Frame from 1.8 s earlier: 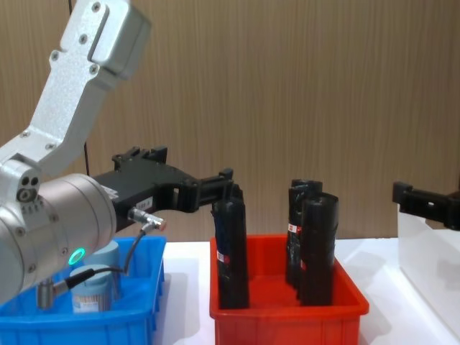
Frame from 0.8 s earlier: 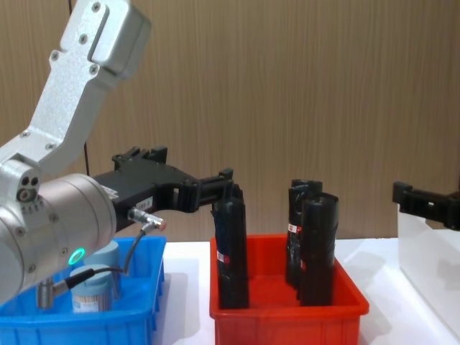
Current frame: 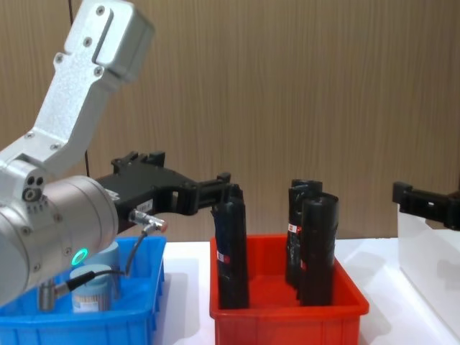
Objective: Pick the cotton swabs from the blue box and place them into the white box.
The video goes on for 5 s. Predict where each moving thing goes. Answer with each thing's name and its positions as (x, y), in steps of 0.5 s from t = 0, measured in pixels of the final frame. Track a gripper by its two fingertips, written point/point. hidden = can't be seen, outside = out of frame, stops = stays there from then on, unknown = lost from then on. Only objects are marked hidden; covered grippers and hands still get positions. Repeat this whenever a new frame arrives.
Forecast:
clear cotton swab jar with blue lid: (92, 296) (92, 296) (92, 296) (92, 296) (92, 296) (92, 296) (92, 296) (93, 295) (98, 287) (104, 277) (130, 223)
left gripper: (226, 185)/(160, 159) (204, 197)/(137, 178) (181, 211)/(112, 198) (155, 229)/(86, 222) (136, 251)/(73, 246) (120, 270)/(64, 267) (116, 276)/(73, 272) (115, 279)/(80, 274) (120, 270)/(85, 266) (125, 259)/(91, 255) (150, 204)/(118, 200)

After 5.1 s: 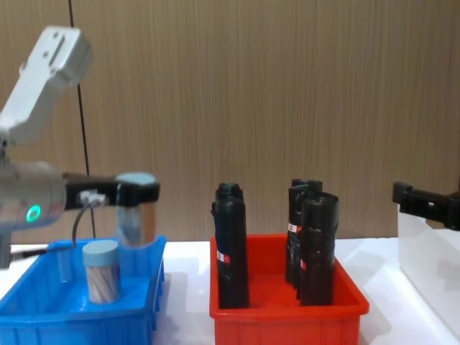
clear cotton swab jar with blue lid: (137, 210) (191, 154) (252, 118) (287, 116) (309, 114) (315, 113) (318, 113) stops
left gripper: (156, 191)/(125, 187) (208, 131)/(180, 129) (268, 88)/(241, 89) (305, 83)/(275, 86) (328, 80)/(297, 82) (335, 79)/(303, 82) (338, 78)/(306, 81) stops
right gripper: (397, 193)/(459, 181) (397, 193)/(459, 181) (397, 193)/(459, 181) (397, 193)/(459, 181) (395, 192)/(458, 180) (387, 189)/(450, 173) (370, 182)/(432, 162) (349, 173)/(407, 153) (332, 160)/(388, 142) (318, 151)/(373, 133) (304, 148)/(358, 130)

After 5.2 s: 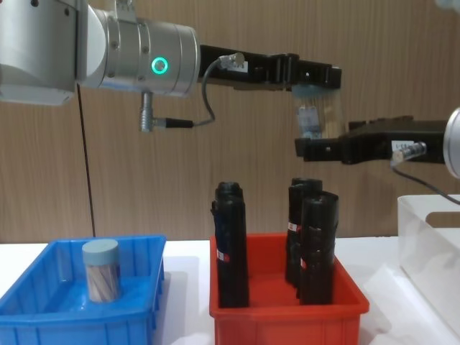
clear cotton swab jar with blue lid: (318, 113) (317, 111) (314, 108) (316, 110) (344, 121) hidden hidden hidden hidden hidden hidden
left gripper: (339, 78)/(307, 81) (339, 78)/(307, 81) (343, 77)/(297, 82) (346, 77)/(292, 82) (346, 77)/(292, 82) (346, 77)/(292, 82) (346, 77)/(292, 82) (346, 77)/(292, 82) (346, 77)/(292, 82) (344, 79)/(291, 83) (342, 81)/(289, 86)
right gripper: (298, 147)/(352, 129) (298, 144)/(334, 130) (295, 140)/(328, 127) (296, 140)/(329, 128) (324, 152)/(359, 139) outside outside outside outside outside outside

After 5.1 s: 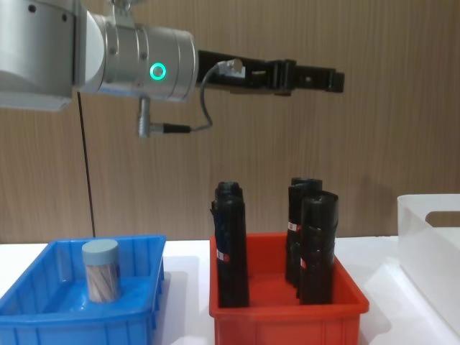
left gripper: (341, 82)/(288, 86) (308, 121)/(253, 115) (275, 154)/(218, 138) (248, 173)/(185, 149) (231, 180)/(164, 155) stops
right gripper: outside outside (437, 207)/(459, 198) (409, 199)/(459, 188) (397, 193)/(459, 181) (397, 193)/(459, 181) (396, 193)/(459, 182) (384, 196)/(443, 184) (367, 197)/(418, 186) (347, 194)/(390, 186) (323, 195)/(361, 187)

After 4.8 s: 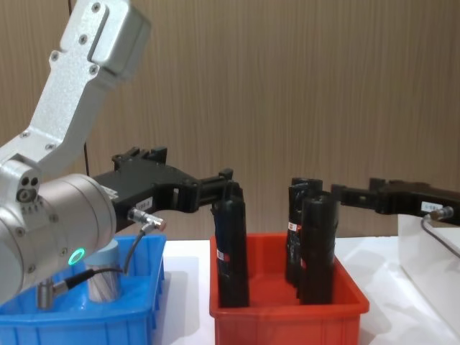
black garbage bag roll: (318, 254) (318, 254) (318, 254) (318, 254) (318, 254) (318, 254) (318, 254) (318, 254) (326, 225) (338, 188) (349, 150)
right gripper: (335, 193)/(373, 186) (309, 197)/(346, 189) (300, 199)/(333, 191) (300, 201)/(332, 191) (299, 202)/(331, 192) (298, 205)/(329, 193) (298, 215)/(326, 201) (301, 215)/(326, 204) (312, 184)/(337, 173) (325, 145)/(351, 134) (337, 107)/(365, 95)

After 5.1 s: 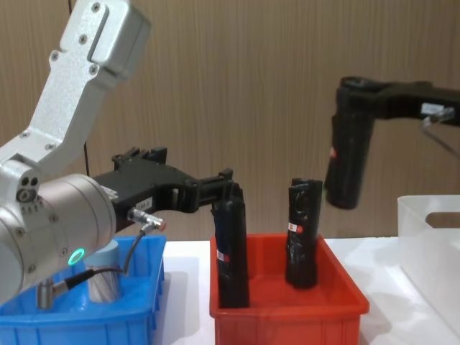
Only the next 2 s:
black garbage bag roll: (351, 143) (413, 130) hidden hidden (457, 240)
right gripper: (340, 99)/(368, 88) (399, 83)/(431, 72) outside outside outside

